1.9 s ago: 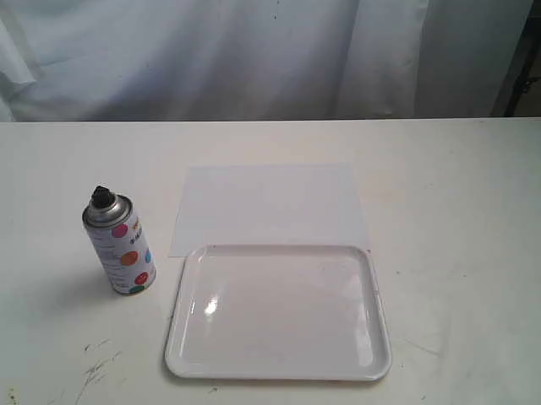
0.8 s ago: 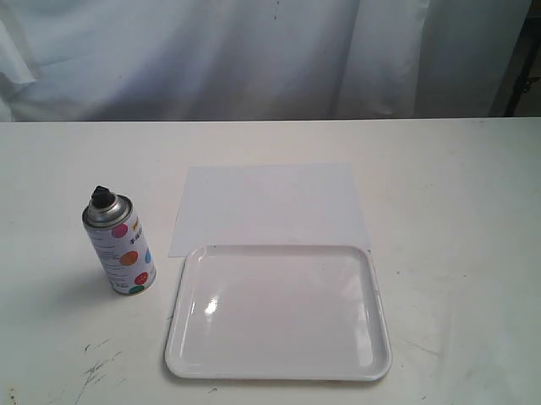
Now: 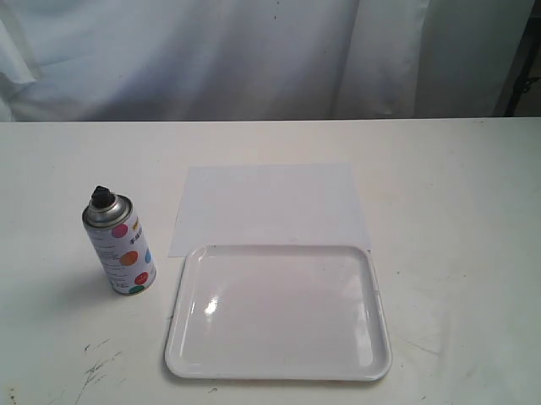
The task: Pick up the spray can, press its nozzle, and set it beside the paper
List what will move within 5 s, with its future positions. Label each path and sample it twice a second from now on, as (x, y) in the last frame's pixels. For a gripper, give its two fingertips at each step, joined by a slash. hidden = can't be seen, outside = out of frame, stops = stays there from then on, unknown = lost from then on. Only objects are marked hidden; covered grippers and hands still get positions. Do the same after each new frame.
robot's left gripper: outside outside outside (37, 207)/(37, 207) (35, 248)/(35, 248) (38, 249)/(41, 250) (56, 260)/(74, 266) (34, 248)/(101, 252) (58, 230)/(117, 278) (70, 232)/(128, 274) (96, 228)/(149, 255)

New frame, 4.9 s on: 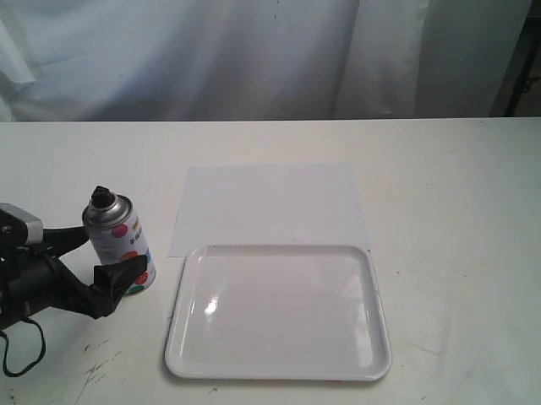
spray can with colorful dots: (119, 243) (119, 243) (119, 243) (119, 243) (119, 243) (117, 235) (102, 204) (91, 147) (135, 112) (148, 127) (157, 147)
robot's left gripper: (91, 235)/(145, 263) (111, 219)/(160, 248) (121, 215)/(167, 244) (121, 210)/(167, 239) (127, 230)/(171, 256) (133, 228)/(160, 246) (124, 203)/(154, 218) (84, 147)/(122, 161) (127, 104)/(166, 135) (123, 121)/(147, 160) (150, 132)/(167, 174)

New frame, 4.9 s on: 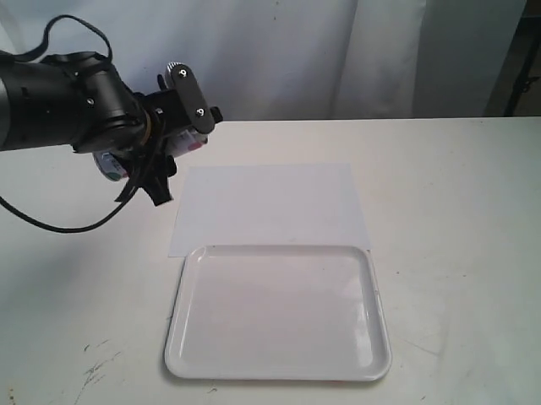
spray can with colorful dots: (156, 144) (164, 157) (170, 167) (171, 168) (169, 170) (171, 173) (178, 175) (189, 167) (199, 162) (206, 166) (210, 177)
robot's left gripper: (142, 127)/(160, 168) (157, 146)/(171, 187) (159, 151)/(173, 191) (161, 152)/(175, 192) (161, 156)/(177, 195) (152, 155)/(166, 195) (164, 158)/(174, 198) (171, 148)/(184, 188) (179, 162)/(192, 200) (189, 153)/(204, 190) (191, 163)/(205, 199)
robot's right gripper: outside outside outside outside (514, 159)/(514, 159) (451, 136)/(451, 136) (378, 129)/(378, 129) (334, 143)/(334, 143) (312, 152)/(312, 152) (296, 147)/(296, 147) (287, 156)/(287, 156)

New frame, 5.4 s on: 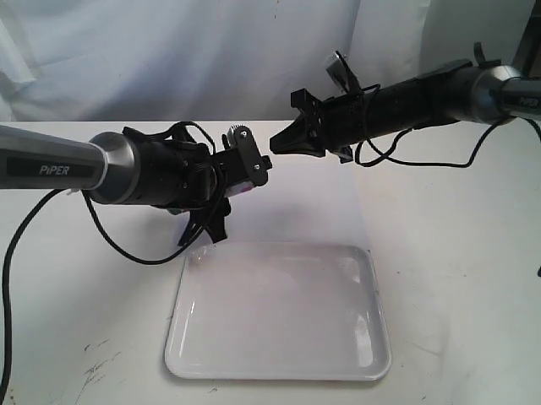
spray can with colorful dots: (216, 181) (214, 181) (213, 181) (212, 181) (211, 181) (207, 175) (205, 153) (214, 130) (224, 117) (234, 105) (241, 123)
robot's left gripper: (199, 166)/(213, 203) (200, 167)/(214, 203) (199, 167)/(212, 204) (198, 167)/(212, 204) (196, 167)/(210, 204) (192, 163)/(208, 199) (189, 149)/(214, 181) (201, 122)/(235, 150) (225, 115)/(262, 140) (226, 108)/(265, 130) (228, 108)/(270, 129)
robot's right gripper: (270, 148)/(270, 148) (267, 153)/(267, 153) (261, 157)/(261, 157) (260, 157)/(260, 157) (261, 158)/(261, 158) (303, 126)/(303, 126) (382, 105)/(382, 105) (496, 87)/(496, 87) outside outside outside

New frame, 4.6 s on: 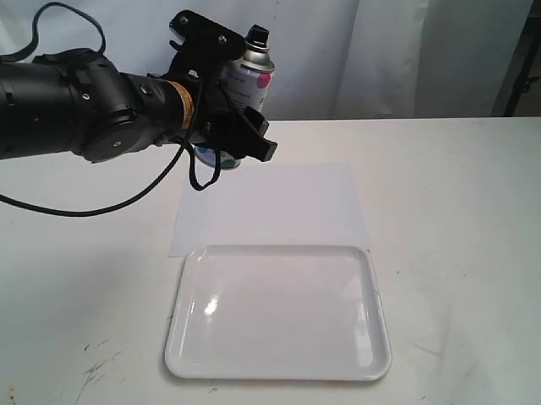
spray can with colorful dots: (236, 102) (242, 129) (248, 155) (273, 184) (303, 213) (329, 237) (337, 243) (335, 251) stops
robot's left gripper: (226, 108)/(265, 130) (229, 114)/(271, 136) (249, 145)/(289, 179) (302, 198)/(333, 241) (323, 228)/(349, 271) (344, 230)/(367, 270) (351, 234)/(374, 272) (345, 243)/(368, 278) (342, 245)/(365, 280) (338, 245)/(361, 280) (337, 197)/(377, 242)

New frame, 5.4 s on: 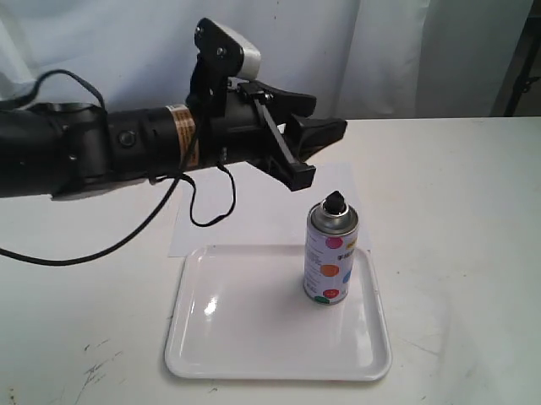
robot's left gripper: (317, 107)/(345, 130) (250, 98)/(250, 98) (135, 117)/(135, 117) (65, 136)/(65, 136) (54, 138)/(54, 138) (7, 135)/(7, 135) outside outside outside outside outside

